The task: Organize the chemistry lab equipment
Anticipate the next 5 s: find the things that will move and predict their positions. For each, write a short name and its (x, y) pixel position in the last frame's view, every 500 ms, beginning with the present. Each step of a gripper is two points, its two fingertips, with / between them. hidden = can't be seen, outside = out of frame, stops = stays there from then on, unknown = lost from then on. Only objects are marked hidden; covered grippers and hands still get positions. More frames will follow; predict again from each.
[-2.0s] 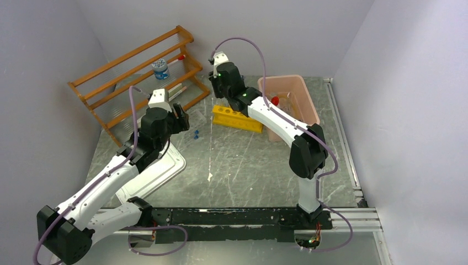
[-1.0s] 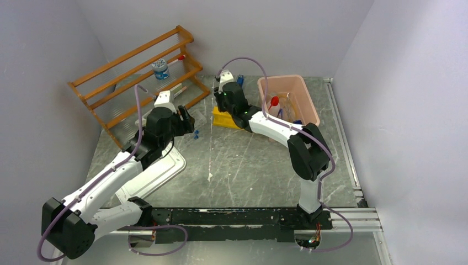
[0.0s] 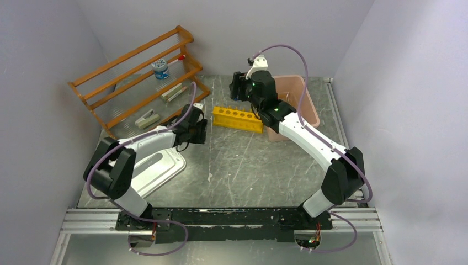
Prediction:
robot's left gripper: (191, 137)/(203, 139) (191, 139)/(200, 141) (193, 139)/(198, 140) (201, 141)/(203, 142) (209, 123)/(211, 123) (214, 117)/(216, 116) (210, 113)/(215, 111) (208, 110)/(216, 107) (213, 118)/(217, 117) stops
robot's right gripper: (231, 85)/(246, 84) (233, 90)/(247, 89) (233, 90)/(247, 89) (238, 97)/(251, 96) (225, 128)/(236, 125) (210, 130)/(216, 131) (209, 126)/(211, 126) (215, 127)/(216, 126) stops

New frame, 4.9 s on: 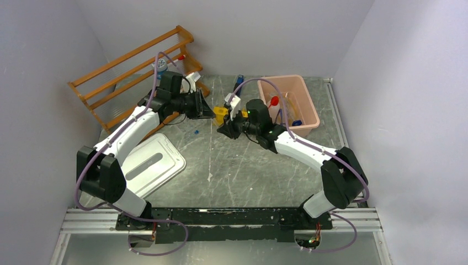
robot's left gripper: (213, 116)/(215, 116) (203, 110)/(205, 110) (174, 117)/(176, 117) (171, 110)/(174, 110) (175, 111)/(177, 111) (175, 112)/(177, 112) (174, 112)/(176, 112) (174, 114)/(176, 114) (175, 117)/(177, 117) (171, 119)/(180, 119) (171, 111)/(184, 110)
robot's right gripper: (218, 129)/(219, 127) (213, 128)/(223, 118) (217, 129)/(228, 121) stops

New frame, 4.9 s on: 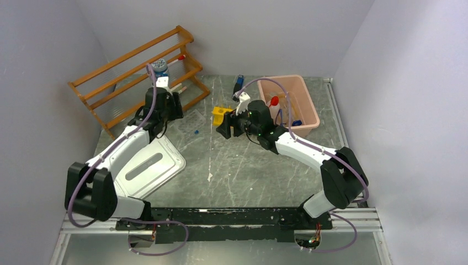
robot's left gripper: (169, 110)/(182, 109) (196, 126)/(204, 129) (196, 136)/(206, 140) (192, 134)/(203, 139) (194, 133)/(203, 137) (201, 137)/(203, 138) (203, 138)/(203, 138) (212, 121)/(213, 121) (216, 120)/(217, 120) (211, 119)/(219, 115) (218, 122)/(222, 121)
robot's right gripper: (217, 129)/(227, 123) (219, 130)/(230, 125) (221, 128)/(231, 123) (223, 127)/(233, 123) (223, 127)/(233, 123) (223, 127)/(234, 123) (225, 129)/(236, 124) (219, 132)/(229, 129) (211, 129)/(216, 129) (214, 131)/(216, 130) (219, 129)/(220, 128)

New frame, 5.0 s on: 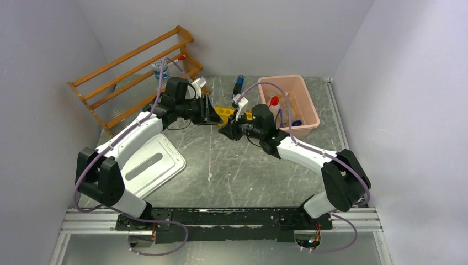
robot's left gripper: (218, 122)/(222, 121) (218, 126)/(223, 124) (219, 125)/(220, 124) (211, 120)/(213, 120) (178, 121)/(180, 121) (174, 118)/(176, 118) (177, 119)/(179, 119) (177, 118)/(179, 118) (177, 119)/(178, 118) (175, 122)/(178, 121) (169, 122)/(183, 119)
robot's right gripper: (219, 130)/(221, 128) (220, 131)/(221, 129) (219, 132)/(221, 130) (216, 133)/(226, 123) (220, 131)/(231, 123) stops

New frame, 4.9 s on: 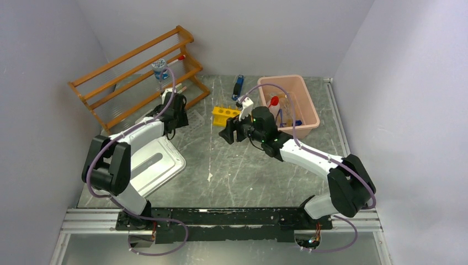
white plastic lid: (146, 168) (146, 168) (146, 168) (146, 168) (152, 168) (168, 171) (189, 175) (201, 176) (204, 176) (209, 174) (215, 176)
robot's left gripper: (170, 123)/(183, 120) (159, 107)/(175, 103) (144, 117)/(161, 113) (141, 125)/(159, 122) (140, 122)/(158, 119) (141, 123)/(160, 120) (145, 124)/(163, 122) (165, 148)/(182, 146) (178, 161)/(188, 160) (187, 162)/(192, 162) (193, 166)/(197, 166)
robot's right gripper: (220, 133)/(230, 126) (207, 139)/(217, 133) (183, 155)/(195, 150) (179, 163)/(186, 159) (185, 157)/(189, 154) (202, 153)/(204, 150) (217, 152)/(218, 149) (232, 156)/(237, 146) (229, 153)/(240, 147) (232, 158)/(243, 157) (239, 164)/(251, 166)

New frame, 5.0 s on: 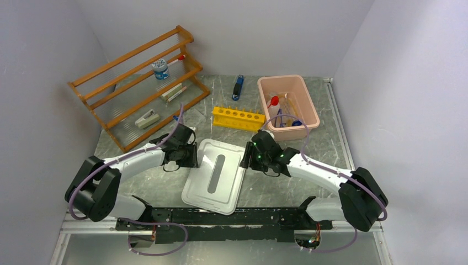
white plastic lid: (215, 176) (219, 169) (216, 171) (220, 165) (226, 153) (234, 122) (242, 93) (280, 90) (287, 102) (291, 106) (295, 103)
robot's left gripper: (194, 166)/(197, 166) (196, 160)/(200, 160) (194, 163)/(198, 163) (194, 165)/(197, 165) (200, 159)/(202, 158) (196, 130)/(209, 128) (201, 111)/(214, 109) (218, 99)/(229, 96) (250, 102)/(260, 101) (255, 110)/(266, 110) (257, 110)/(268, 111)
robot's right gripper: (241, 164)/(252, 166) (240, 169)/(250, 171) (233, 171)/(243, 171) (233, 162)/(240, 163) (230, 152)/(231, 152) (247, 116)/(248, 116) (253, 91)/(253, 91) (293, 82)/(293, 83) (299, 98)/(299, 100) (301, 99)/(306, 107) (304, 96)/(313, 105)

